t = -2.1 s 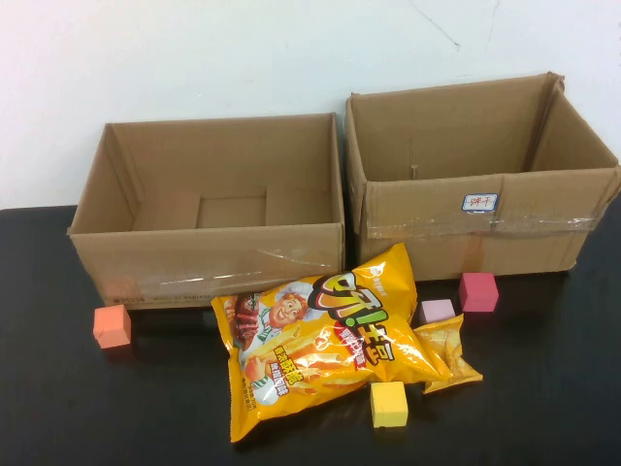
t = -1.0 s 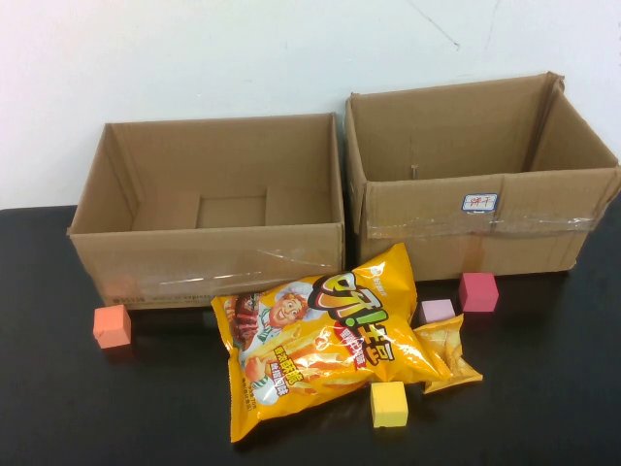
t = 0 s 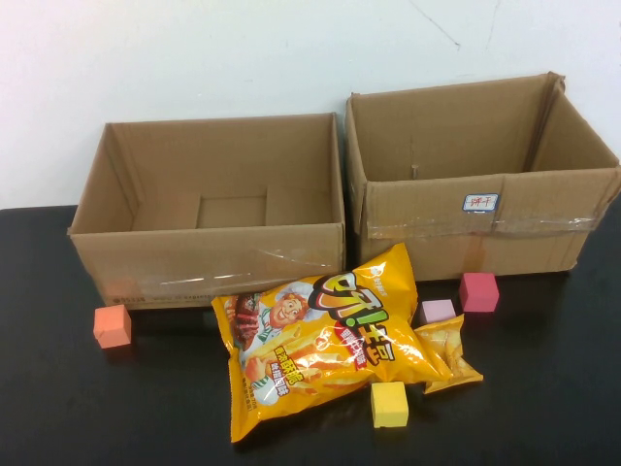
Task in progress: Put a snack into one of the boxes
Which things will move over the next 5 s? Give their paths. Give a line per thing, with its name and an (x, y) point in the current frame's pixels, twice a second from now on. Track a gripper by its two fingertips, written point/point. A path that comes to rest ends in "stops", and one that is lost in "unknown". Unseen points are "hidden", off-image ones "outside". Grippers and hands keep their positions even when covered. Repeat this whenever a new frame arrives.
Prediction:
large yellow chip bag: (320, 345) (320, 345) (320, 345) (320, 345) (320, 345) (320, 345) (320, 345) (319, 343) (316, 344) (307, 342) (309, 375)
robot's right gripper: outside outside outside outside outside (598, 351)/(602, 349) (433, 325)/(478, 299) (386, 317)/(427, 300) (389, 318)/(392, 317) (367, 304)/(368, 304) (327, 279)/(327, 279)

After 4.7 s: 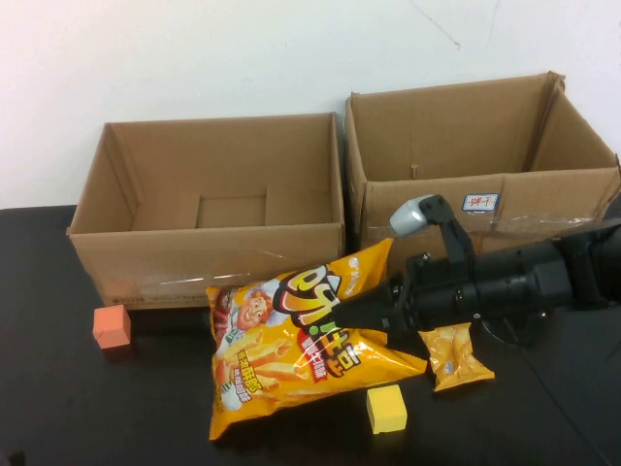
large yellow chip bag: (303, 341) (313, 398) (313, 398) (303, 399) (285, 404) (134, 243) (244, 130) (215, 165) (187, 199) (181, 206) (181, 206)
yellow cube: (386, 409) hidden hidden (382, 410) (375, 412) (358, 418) stops
robot's left gripper: outside outside outside outside outside outside outside (23, 444)/(23, 444) (179, 316)/(179, 316) (393, 345)/(393, 345) (371, 377)/(372, 377)
robot's right gripper: (357, 300)/(358, 300) (291, 230)/(291, 230) (376, 306)/(391, 286) (349, 351)/(386, 329) (340, 345)/(344, 344) (230, 168)/(230, 168) (268, 51)/(294, 46) (334, 99)/(355, 82) outside outside (572, 325)/(592, 322)

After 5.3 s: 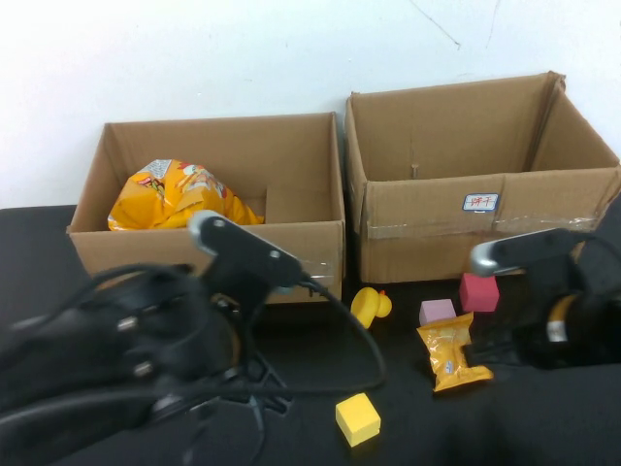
small yellow snack packet: (453, 352) (456, 351) (458, 282) (437, 166) hidden hidden hidden hidden hidden hidden hidden
robot's left gripper: (250, 345)/(250, 345) (150, 383)/(150, 383) (112, 384)/(112, 384) (111, 384)/(111, 384) outside outside (48, 407)/(48, 407) (66, 423)/(66, 423) (68, 427)/(68, 427) outside outside
robot's right gripper: (493, 336)/(534, 327) (454, 344)/(486, 337) (482, 323)/(506, 317) (458, 74)/(485, 70) (437, 110)/(480, 105) (496, 124)/(496, 124) outside outside outside stops

